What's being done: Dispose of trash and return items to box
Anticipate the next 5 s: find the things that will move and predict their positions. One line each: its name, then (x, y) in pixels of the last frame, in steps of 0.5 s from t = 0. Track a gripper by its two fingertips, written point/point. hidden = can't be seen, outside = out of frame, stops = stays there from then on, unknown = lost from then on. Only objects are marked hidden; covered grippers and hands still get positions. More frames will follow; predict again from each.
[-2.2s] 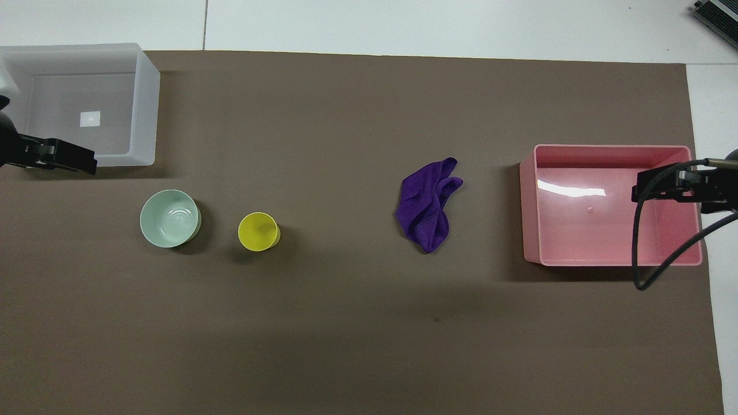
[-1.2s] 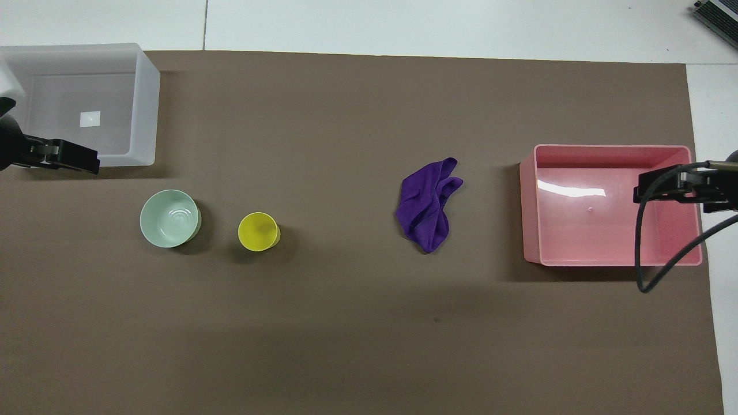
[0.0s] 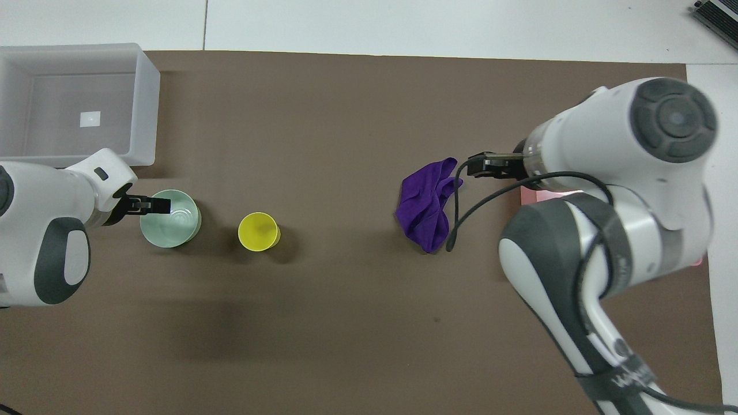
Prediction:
pale green bowl: (170, 218) (170, 218) (174, 205) (140, 179) (102, 141) (73, 95) (84, 100) (93, 111) stops
purple cloth: (428, 205) (428, 205) (428, 205) (430, 203) (436, 198) (461, 188) (520, 187) (628, 199) (601, 213) (589, 216) (588, 216)
robot's left gripper: (162, 204)/(117, 203) (168, 208)/(140, 208) (148, 203)/(146, 203) (100, 172)/(99, 172) (46, 125)/(45, 125) (48, 100)/(46, 100) (62, 105)/(61, 105) (73, 104)/(49, 107) (78, 96)/(28, 93) (155, 158)/(105, 153) (234, 203)/(190, 197)
robot's right gripper: (535, 174)/(482, 171) (474, 179)/(431, 179) (448, 191)/(409, 193) (440, 196)/(421, 197) (433, 192)/(430, 192) (477, 176)/(474, 176) (584, 168)/(581, 168) (634, 192)/(631, 192) (604, 210)/(601, 210) (610, 192)/(577, 191) (614, 185)/(565, 179)

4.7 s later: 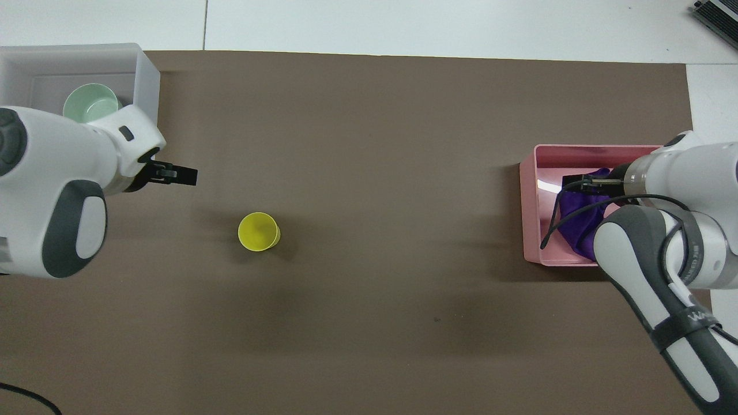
yellow cup: (258, 232) (258, 232) (258, 232) (258, 227) (242, 205) (125, 132) (77, 101) (76, 100) (84, 107) stops
robot's left gripper: (185, 174)/(137, 168) (247, 209)/(204, 203) (259, 224)/(227, 220) (243, 220)/(241, 220) (182, 171)/(180, 171) (84, 119)/(82, 120) (46, 98)/(44, 98) (57, 103)/(55, 103) (72, 111)/(65, 112) (81, 98)/(44, 97) (126, 121)/(75, 112)
robot's right gripper: (612, 190)/(568, 186) (636, 183)/(582, 176) (708, 192)/(642, 183) (729, 202)/(660, 193) stops

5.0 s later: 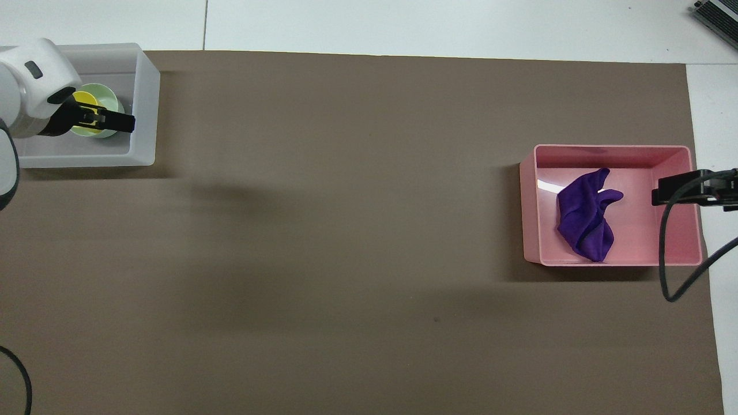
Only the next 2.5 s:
robot's left gripper: (129, 123)/(77, 114) (134, 153)/(75, 143) (93, 168)/(27, 161) (83, 177)/(17, 172) (78, 180)/(12, 179) unknown

